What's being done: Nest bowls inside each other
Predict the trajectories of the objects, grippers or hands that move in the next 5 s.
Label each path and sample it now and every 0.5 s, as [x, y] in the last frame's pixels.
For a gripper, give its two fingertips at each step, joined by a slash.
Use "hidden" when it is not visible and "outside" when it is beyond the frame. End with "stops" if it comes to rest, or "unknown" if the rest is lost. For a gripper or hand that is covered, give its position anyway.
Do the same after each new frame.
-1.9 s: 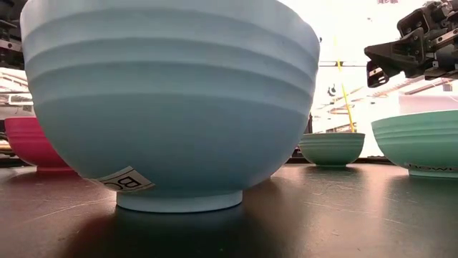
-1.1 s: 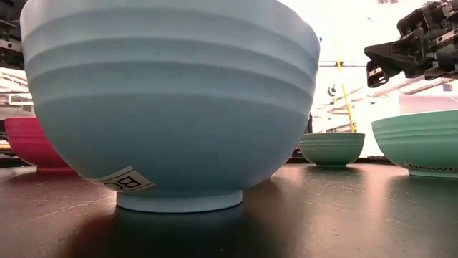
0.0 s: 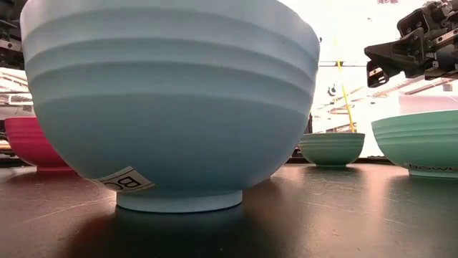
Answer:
left gripper: [87, 50]/[83, 77] [87, 50]/[83, 77] [87, 50]/[83, 77] [87, 49]/[83, 76] [88, 44]/[83, 72] [89, 29]/[84, 60] [89, 29]/[84, 60] [89, 27]/[84, 59] [89, 25]/[84, 57] stops
right gripper: [365, 51]/[369, 85] [365, 51]/[369, 85] [365, 51]/[369, 85] [365, 51]/[369, 85] [365, 51]/[369, 85] [365, 51]/[369, 85] [365, 51]/[369, 85] [365, 51]/[369, 85] [365, 49]/[369, 83] [366, 41]/[369, 79] [367, 32]/[369, 75]

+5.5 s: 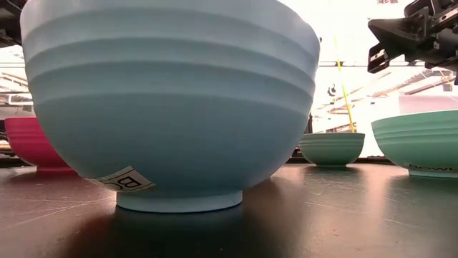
left gripper: [90, 20]/[85, 52] [90, 20]/[85, 52] [91, 22]/[86, 53] [94, 26]/[89, 46] [96, 33]/[92, 43] [96, 34]/[93, 43] stops
right gripper: [369, 24]/[369, 70] [369, 22]/[369, 70] [368, 13]/[372, 60] [346, 43]/[351, 53] [335, 80]/[343, 83] [341, 94]/[350, 96] [346, 113]/[354, 115] [344, 123]/[353, 125] [347, 129]/[355, 130] [351, 135]/[359, 135] [345, 137]/[355, 138]

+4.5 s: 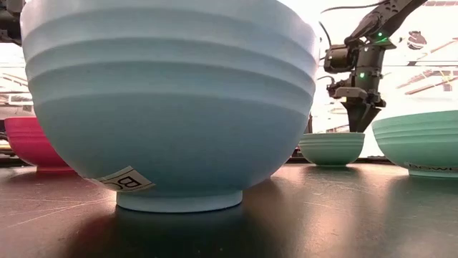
small green bowl: [331, 149] [331, 148] [334, 148] [336, 148] [325, 131] [311, 110] hidden hidden hidden hidden hidden
right gripper: [351, 135]/[359, 135] [345, 137]/[355, 138] [344, 137]/[352, 137] [343, 136]/[350, 137] [333, 120]/[339, 121] [322, 100]/[326, 101] [302, 90]/[306, 90] [280, 82]/[284, 83] [268, 81]/[272, 82] [258, 82]/[262, 83] [253, 89]/[257, 89]

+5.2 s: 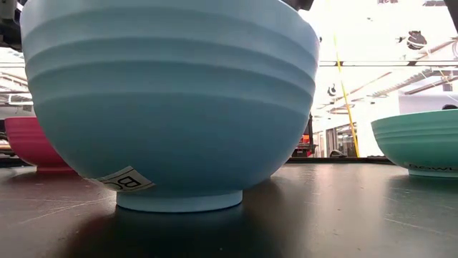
right gripper: [251, 92]/[255, 92] [249, 99]/[253, 100] [247, 113]/[251, 113] [245, 126]/[249, 126] [244, 130]/[248, 130] [242, 138]/[248, 139] [243, 138]/[250, 139] [246, 130]/[254, 131] [248, 124]/[257, 125] [249, 120]/[258, 121] [249, 113]/[258, 114]

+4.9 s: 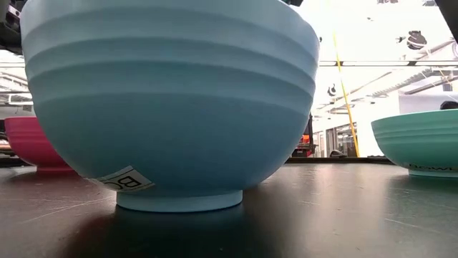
left gripper: [96, 44]/[93, 53] [96, 44]/[93, 53] [96, 43]/[93, 52] [96, 40]/[93, 48] [96, 37]/[93, 45] [96, 34]/[93, 43] [96, 33]/[93, 41] [96, 32]/[93, 41] [94, 31]/[92, 39] [91, 28]/[88, 37] [87, 26]/[84, 35]
right gripper: [249, 115]/[258, 115] [249, 108]/[258, 108] [258, 82]/[265, 85] [295, 79]/[297, 84] [332, 75]/[329, 82] [340, 80]/[336, 86] [346, 81]/[342, 88] stops

